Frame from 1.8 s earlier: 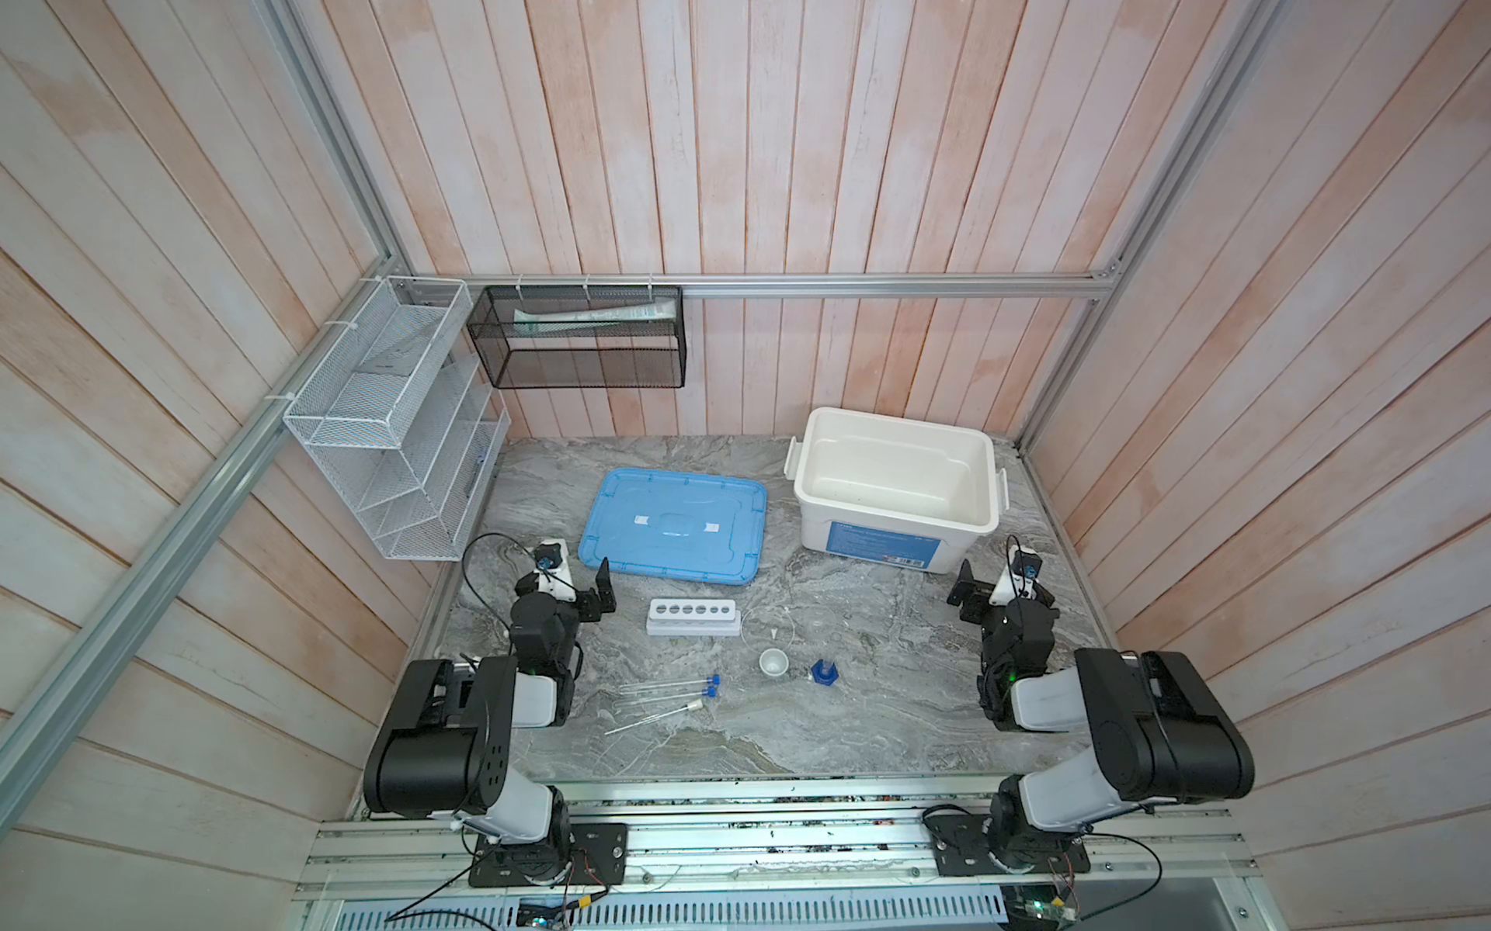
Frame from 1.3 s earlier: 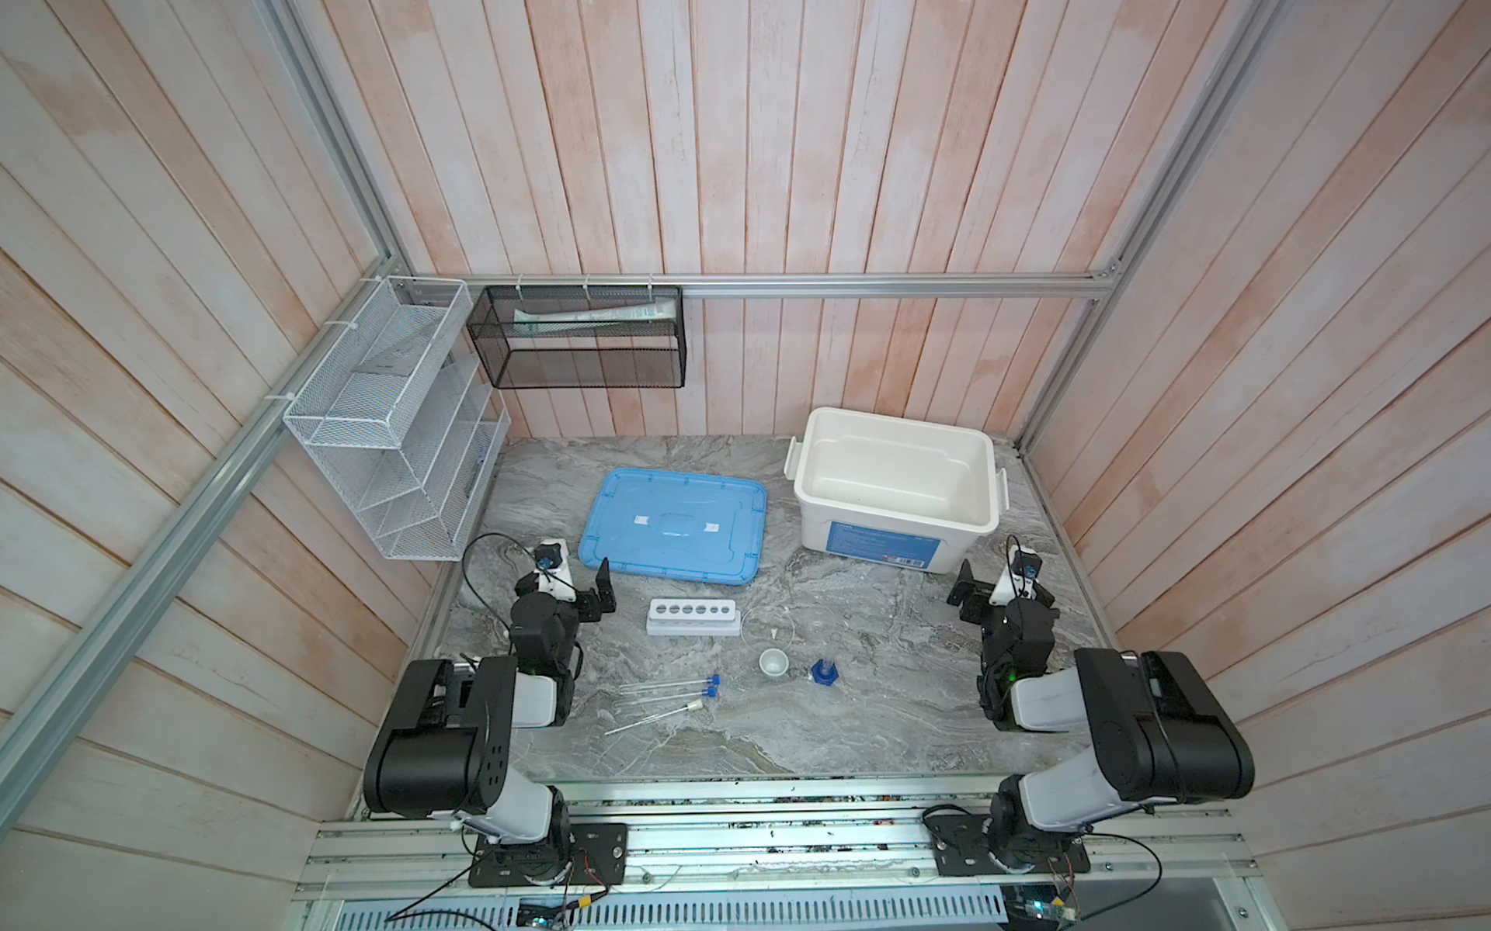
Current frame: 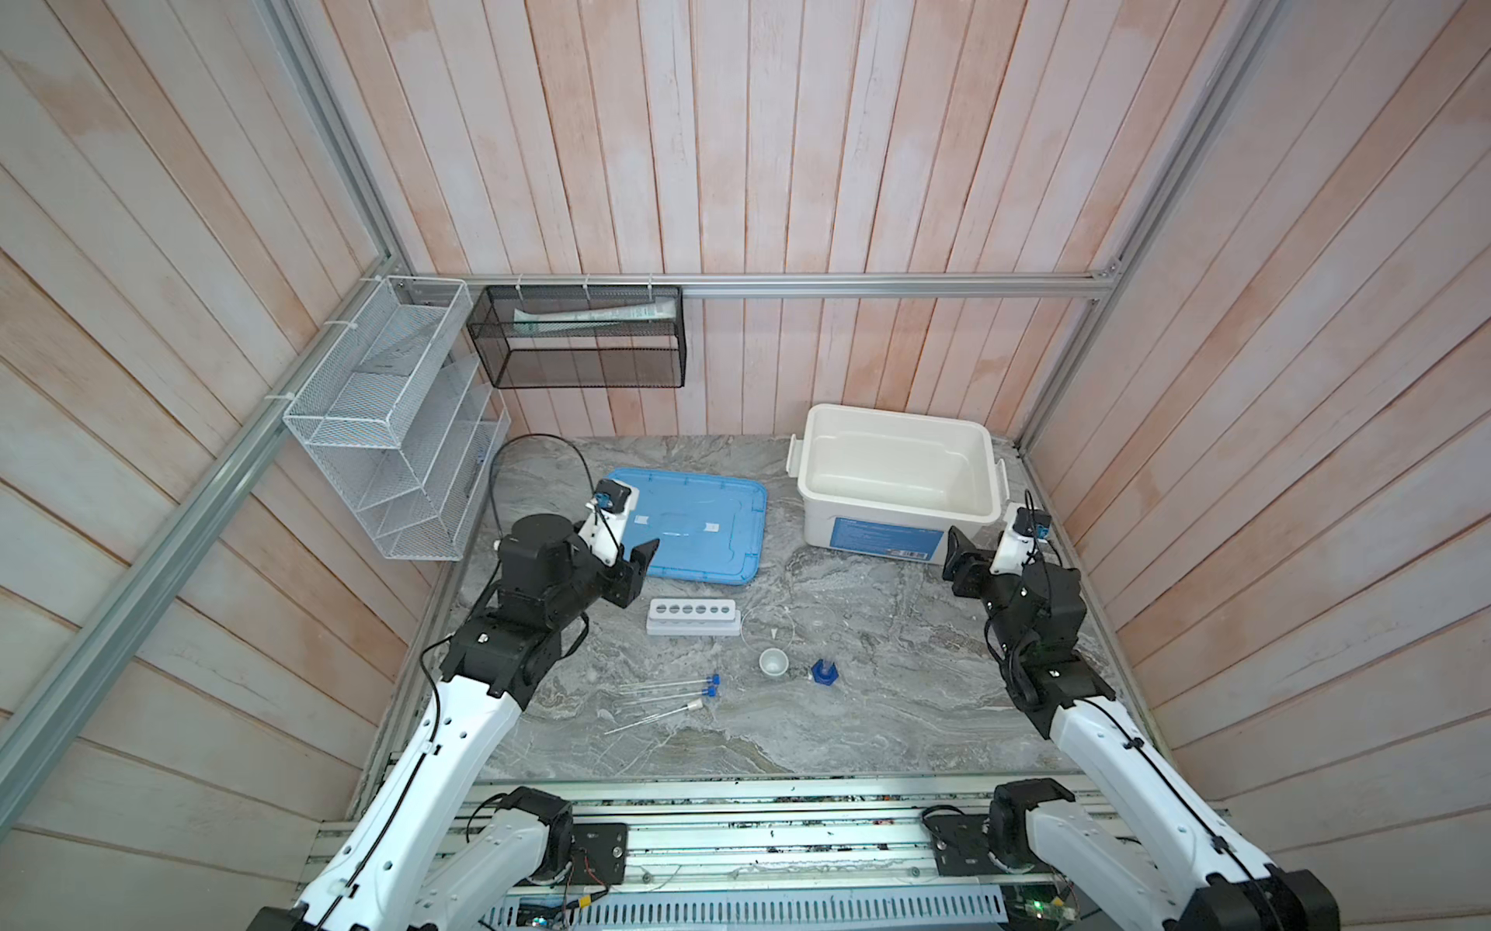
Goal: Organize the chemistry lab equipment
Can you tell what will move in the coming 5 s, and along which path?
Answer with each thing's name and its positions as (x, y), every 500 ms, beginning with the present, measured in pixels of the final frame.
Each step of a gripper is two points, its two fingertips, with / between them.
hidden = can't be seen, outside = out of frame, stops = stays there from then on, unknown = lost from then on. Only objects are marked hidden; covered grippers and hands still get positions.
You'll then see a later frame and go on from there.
blue-capped test tube: (676, 682) (676, 682) (676, 682) (676, 682) (676, 682) (676, 682) (676, 682) (676, 682) hidden hidden (697, 600)
robot's left gripper: (623, 527)/(657, 544) (665, 659)/(680, 686) (672, 664)/(684, 689) (674, 666)/(685, 690) (676, 662)/(686, 685) (677, 661)/(688, 683) (678, 663)/(688, 685) (680, 667)/(688, 687) (688, 665)/(692, 675) (692, 661)/(695, 668) (719, 612)/(724, 619)
robot's right gripper: (955, 529)/(1000, 535) (937, 525)/(980, 528) (920, 543)/(958, 545) (918, 548)/(955, 550) (916, 552)/(951, 553) (918, 554)/(951, 555) (917, 555)/(949, 556) (919, 556)/(948, 558) (923, 557)/(948, 558) (924, 556)/(949, 557) (904, 542)/(936, 540)

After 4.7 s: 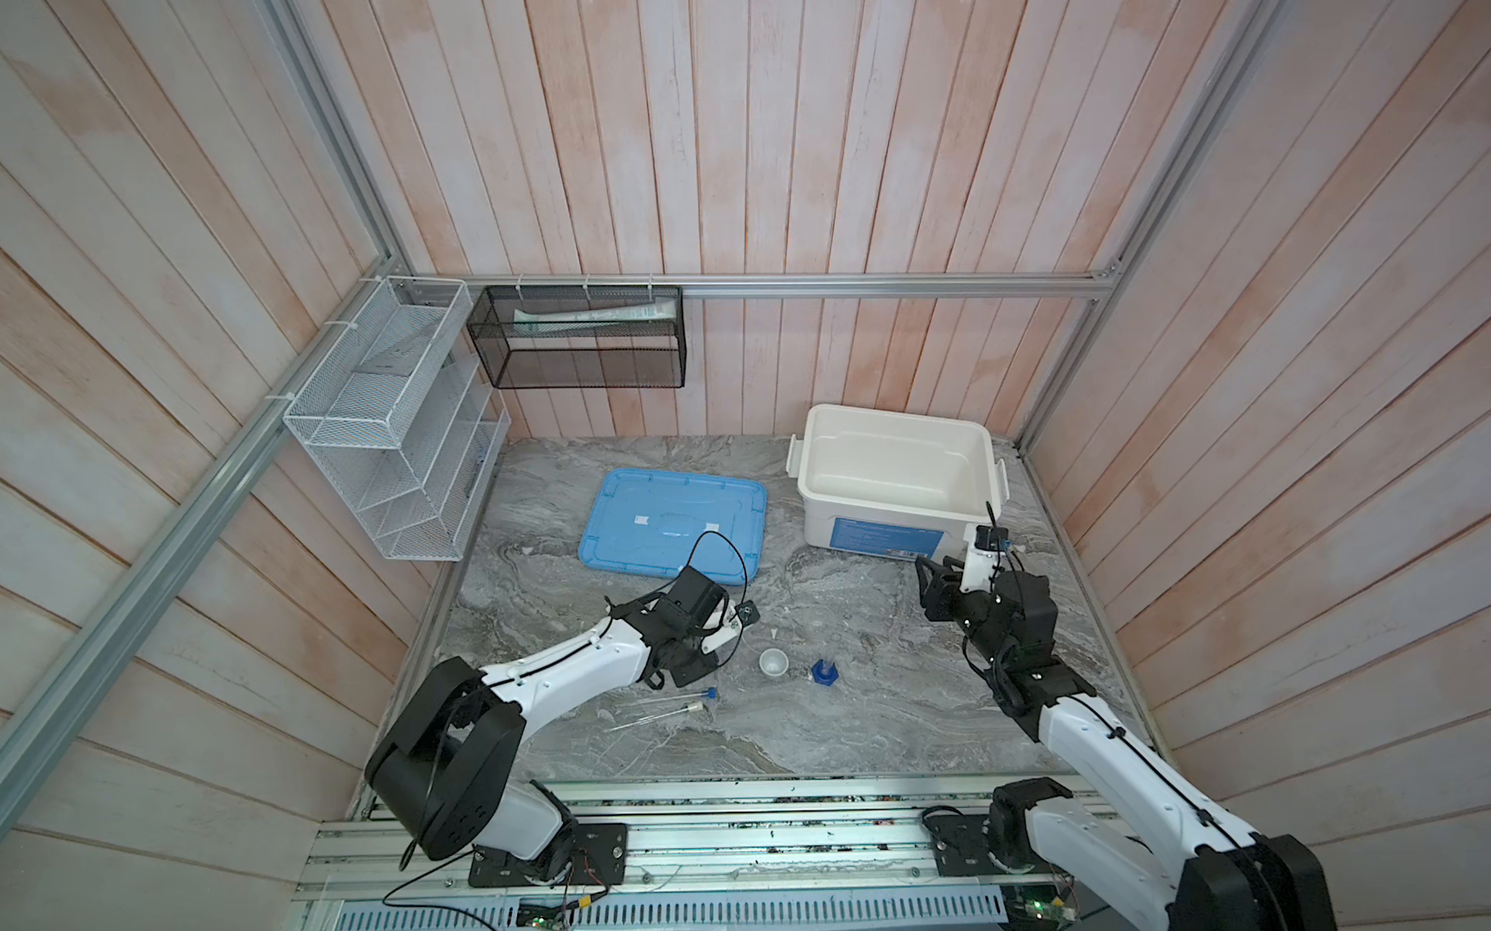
blue-capped test tube: hidden (697, 600) (706, 598) (712, 600) (715, 600) (714, 595) (697, 569) (670, 574) (654, 573) stops
robot's left gripper: (698, 645)/(701, 652) (715, 590)/(720, 596) (715, 587)/(719, 593) (719, 592)/(723, 598) (720, 593)/(723, 599) (712, 583)/(726, 605) (610, 528)/(656, 546) (513, 539)/(569, 533) stops
robot's right gripper: (919, 559)/(944, 559) (857, 540)/(887, 528) (753, 574)/(768, 553) (720, 578)/(728, 559) (710, 580)/(715, 570) (709, 577)/(712, 570) (693, 540)/(698, 535) (654, 553)/(660, 547) (643, 546)/(649, 541) (638, 551)/(644, 545) (643, 563)/(649, 557)

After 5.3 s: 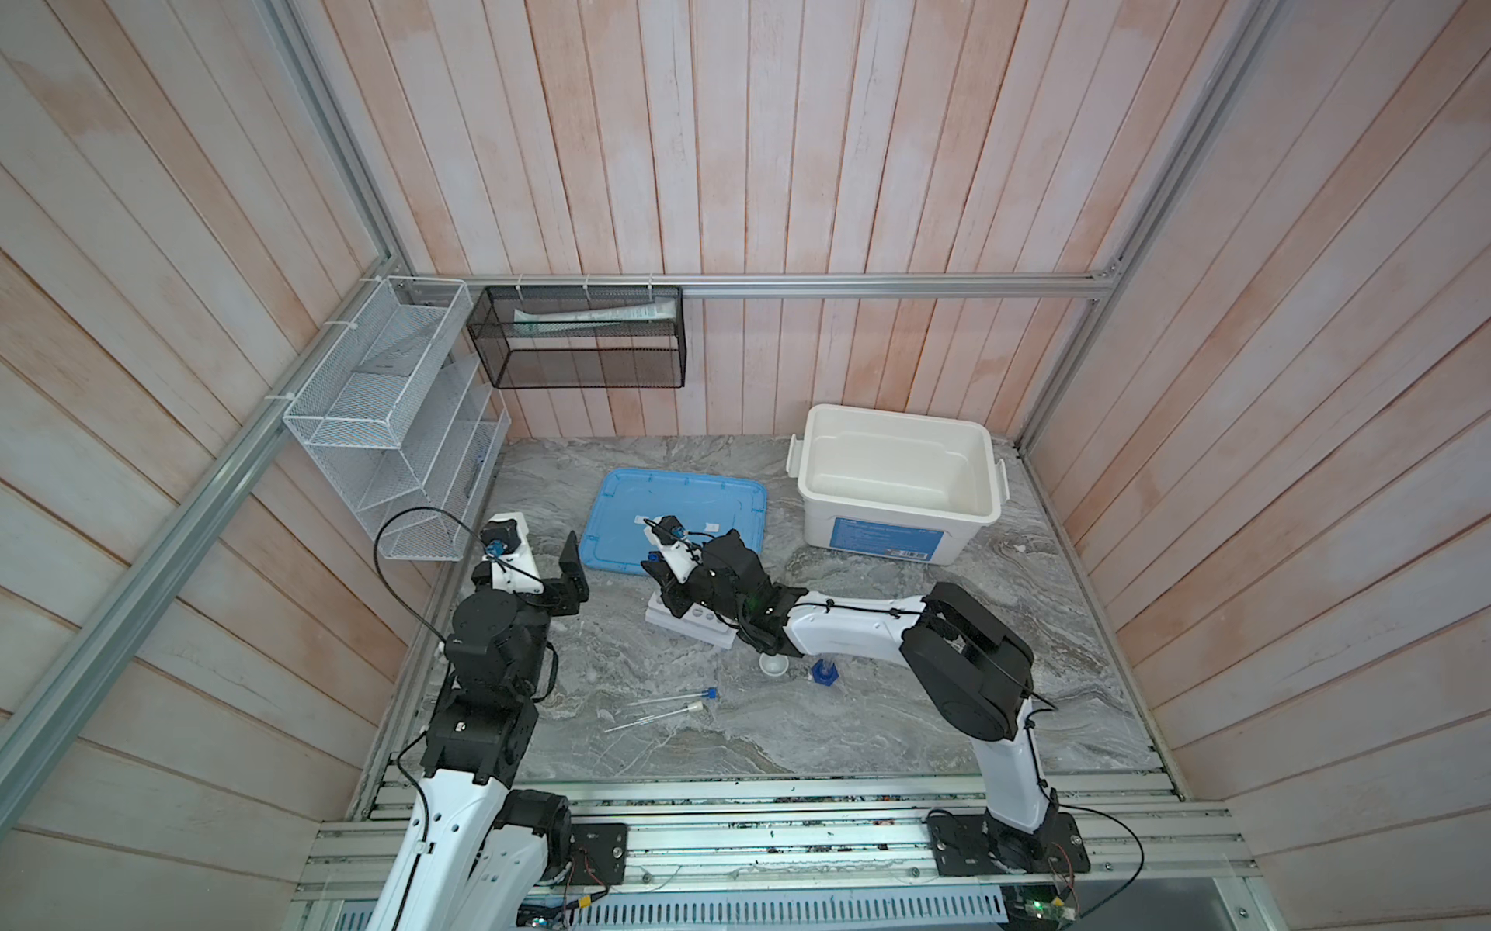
blue-capped test tube: (673, 696) (673, 696) (673, 696) (673, 696) (673, 696) (673, 696) (673, 696) (673, 696) hidden hidden (693, 651)
robot's left gripper: (517, 540)/(572, 535) (521, 541)/(577, 537) (641, 544)/(681, 573) (688, 636)/(704, 664) (677, 668)/(686, 691) (676, 676)/(684, 699) (673, 680)/(680, 702) (675, 682)/(681, 700) (685, 678)/(688, 687) (695, 624)/(700, 632) (701, 581)/(709, 591)
robot's right gripper: (642, 563)/(648, 557) (639, 573)/(656, 554) (737, 497)/(766, 476) (855, 523)/(887, 510) (860, 538)/(889, 527) (860, 541)/(888, 531) (866, 541)/(893, 533) (873, 541)/(899, 534) (883, 543)/(908, 537) (868, 543)/(891, 535) (781, 563)/(794, 544)

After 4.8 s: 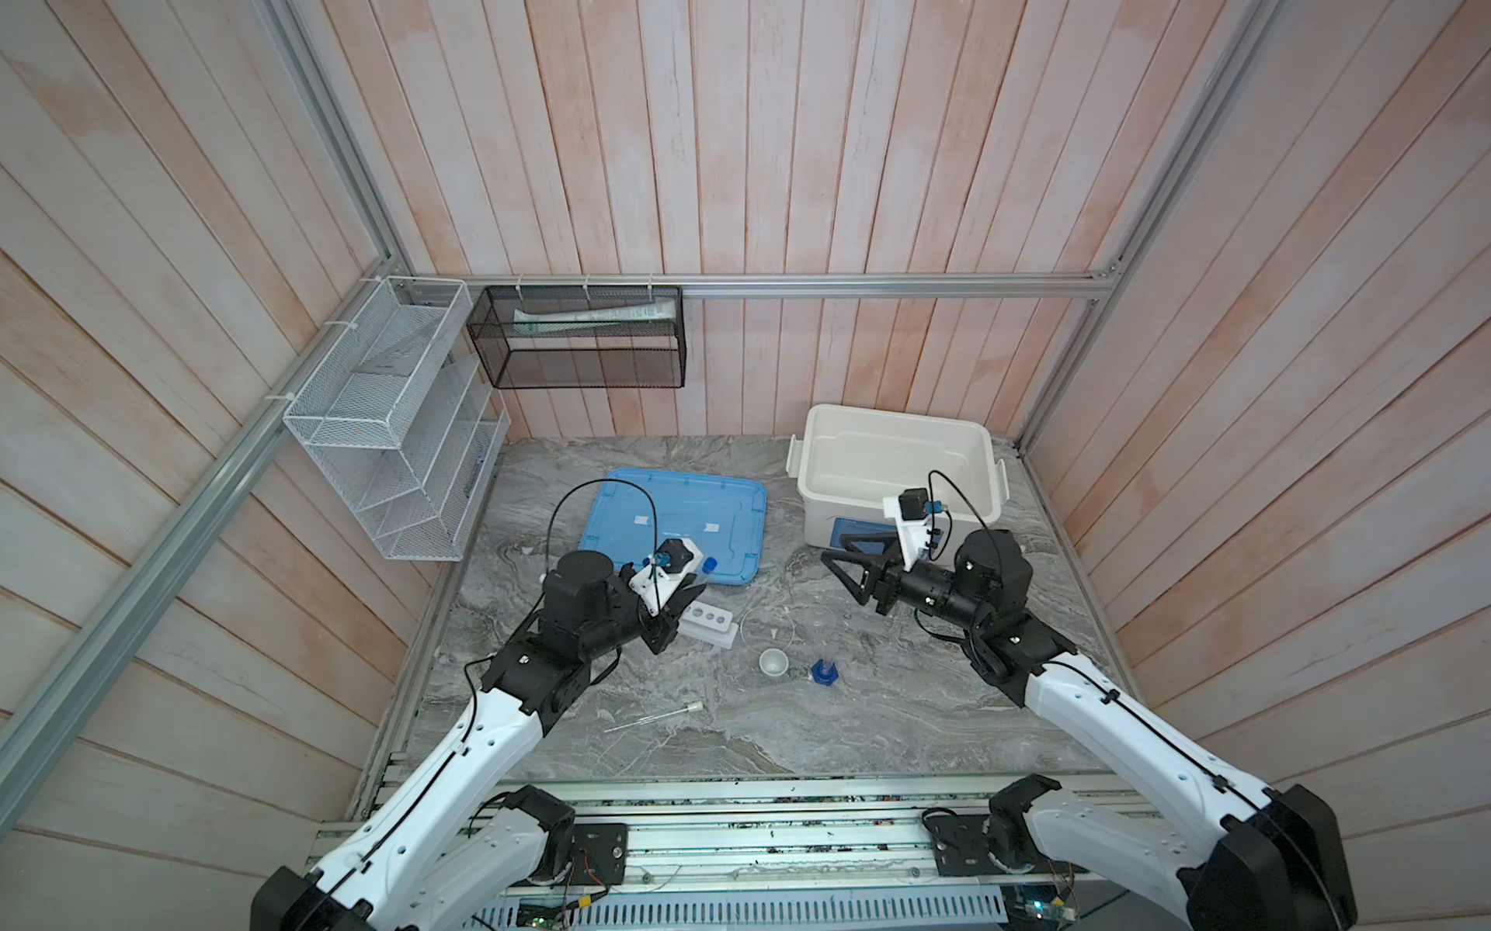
blue-capped test tube: (680, 596) (713, 733) (722, 735) (722, 735) (722, 735) (724, 735) (734, 729) (743, 724) hidden hidden (733, 620)
robot's left gripper: (697, 579)/(704, 589) (710, 581)/(717, 591) (725, 625)/(733, 640) (717, 695)/(719, 723) (735, 687)/(730, 721) (735, 694)/(729, 724) (736, 701)/(733, 718) (744, 695)/(740, 721) (747, 706)/(746, 718) (767, 671)/(767, 682) (730, 598)/(736, 609)
robot's right gripper: (824, 554)/(840, 539) (745, 572)/(757, 552) (777, 579)/(795, 562) (832, 572)/(852, 558) (858, 576)/(877, 563) (868, 575)/(886, 563) (877, 575)/(895, 564) (885, 571)/(902, 562) (891, 570)/(909, 561) (899, 559)/(917, 553) (845, 551)/(862, 539)

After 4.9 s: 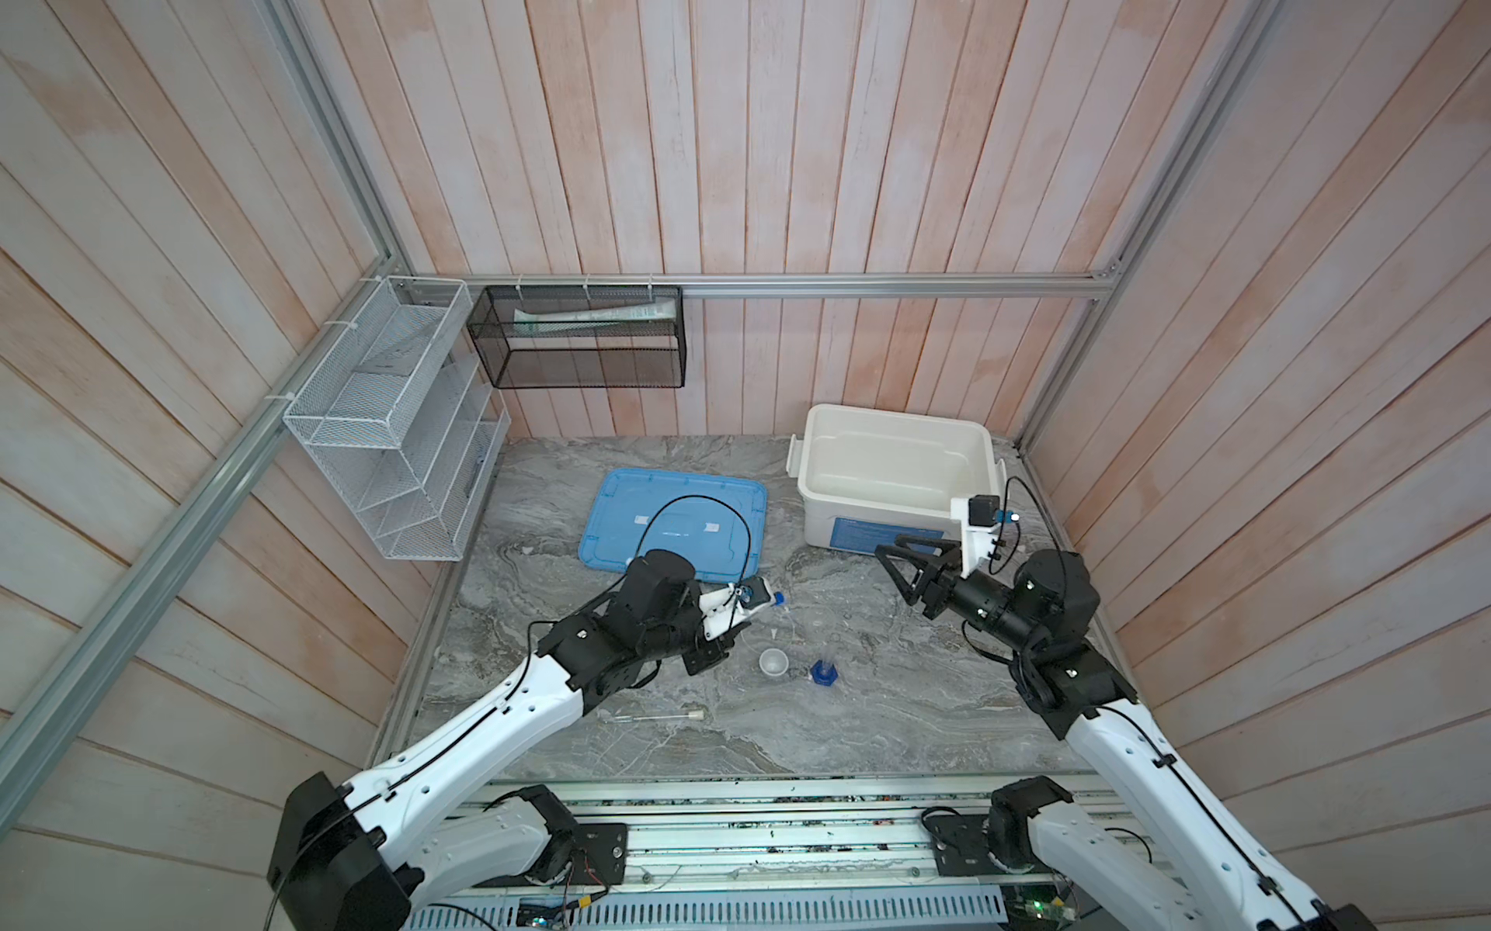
blue-capped test tube: (741, 624) (704, 606) (698, 603) (699, 603) (699, 603) (706, 600) (704, 600) (724, 573) (692, 563) (677, 563) (662, 563)
robot's left gripper: (742, 614)/(747, 625) (710, 586)/(716, 595) (716, 592)/(720, 600) (716, 592)/(719, 599) (716, 592)/(719, 598) (715, 593)/(718, 599) (711, 589)/(715, 597) (679, 570)/(691, 584) (627, 572)/(627, 572) (589, 565)/(637, 581) (570, 564)/(620, 574)
robot's right gripper: (878, 547)/(896, 538) (764, 568)/(779, 547) (712, 573)/(725, 549) (724, 569)/(738, 542) (696, 589)/(708, 563) (691, 581)/(694, 573) (691, 575)/(695, 567) (714, 549)/(719, 543) (682, 541)/(688, 535) (653, 533)/(659, 528) (647, 536)/(653, 531)

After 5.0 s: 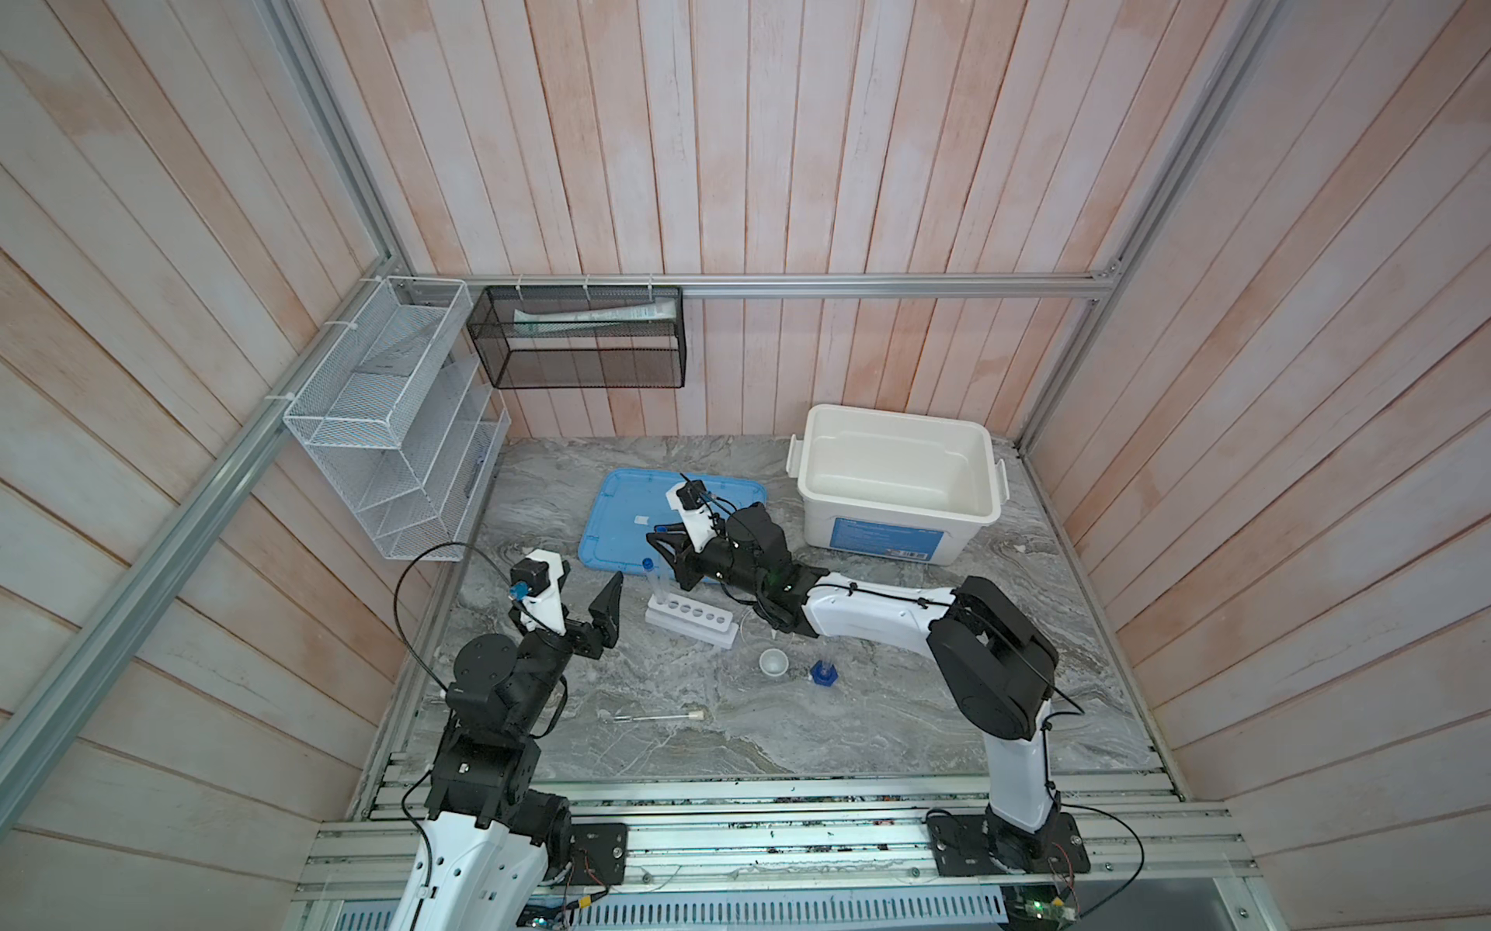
blue-capped test tube: (662, 563) (666, 569) (670, 574) (674, 579) stops
robot's left gripper: (570, 564)/(620, 574) (570, 564)/(620, 575) (573, 564)/(622, 574) (573, 564)/(622, 574) (575, 564)/(624, 575) (600, 560)/(642, 578) (687, 629)/(709, 664) (667, 690)/(676, 729) (636, 711)/(641, 751) (632, 710)/(635, 740) (641, 713)/(643, 729)
robot's right gripper: (647, 536)/(653, 531) (653, 542)/(659, 536) (655, 549)/(661, 543) (660, 558)/(666, 552) (660, 560)/(671, 551) (670, 545)/(692, 527) (780, 516)/(802, 501) (830, 547)/(851, 535) stops

